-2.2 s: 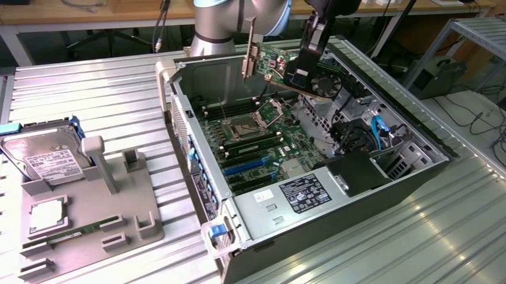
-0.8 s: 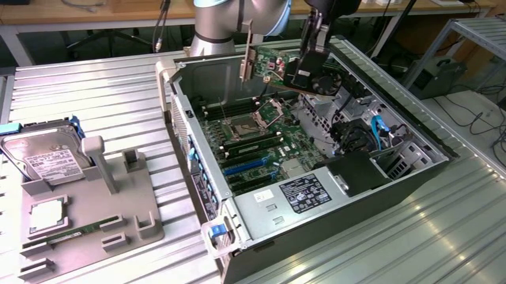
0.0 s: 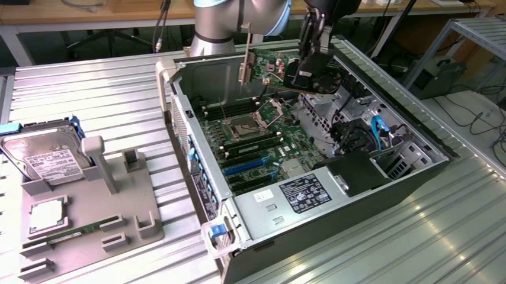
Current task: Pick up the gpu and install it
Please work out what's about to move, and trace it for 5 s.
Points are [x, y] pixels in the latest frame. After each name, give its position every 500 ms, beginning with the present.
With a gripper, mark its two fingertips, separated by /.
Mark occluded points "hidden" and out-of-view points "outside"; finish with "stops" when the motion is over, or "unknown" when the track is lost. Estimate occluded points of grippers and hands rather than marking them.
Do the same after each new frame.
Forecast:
green graphics card with fan: [292, 71] [291, 72] [291, 72] [291, 73] [290, 73] [290, 74] [290, 75] [290, 77] [290, 78] stops

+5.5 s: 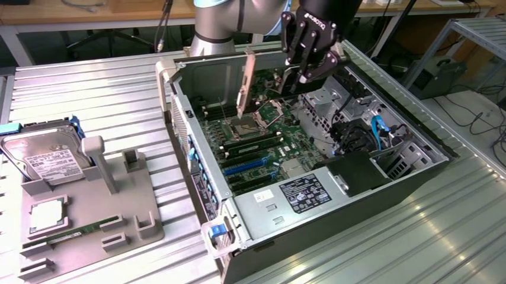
green graphics card with fan: [286, 83] [285, 84] [284, 86] [284, 87] [283, 88] [282, 90] [281, 91] [280, 93] [280, 95] stops
gripper: [289, 84]/[295, 91] [288, 86]/[294, 93] [287, 87]/[293, 94] [287, 89]/[293, 96] [286, 91]/[292, 98] [286, 92]/[292, 99] [285, 94]/[291, 101] [284, 94]/[290, 101] [283, 96]/[288, 104] stops

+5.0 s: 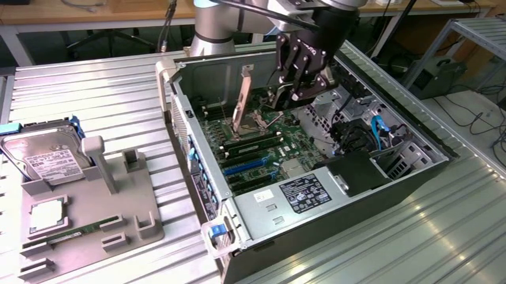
green graphics card with fan: [278, 98] [278, 99] [277, 100] [277, 101] [276, 103] [275, 105] [274, 108] [272, 111] [270, 113] stops
gripper: [283, 99]/[288, 106] [282, 100]/[287, 107] [281, 101]/[287, 108] [281, 102]/[286, 109] [280, 104]/[285, 111] [279, 107]/[284, 114] [277, 110]/[282, 117] [275, 112]/[280, 119] [273, 116]/[277, 122] stops

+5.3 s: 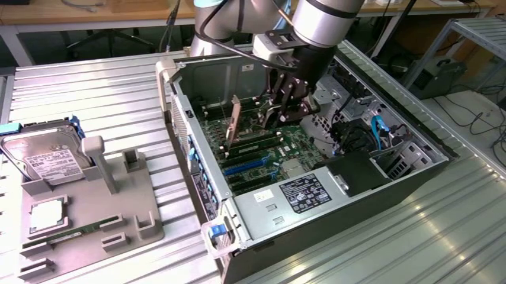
green graphics card with fan: [269, 117] [268, 118] [266, 120] [264, 123] [261, 126] [258, 129] [256, 132] [254, 136] [251, 140] [249, 143] [247, 146]
gripper: [273, 118]/[277, 125] [272, 121]/[277, 128] [272, 123]/[277, 130] [267, 126]/[271, 133] [266, 128]/[270, 135] [265, 131]/[269, 138] [261, 133]/[265, 140] [261, 137]/[265, 144] [256, 142]/[260, 149] [256, 144]/[260, 151] [254, 147]/[258, 154]

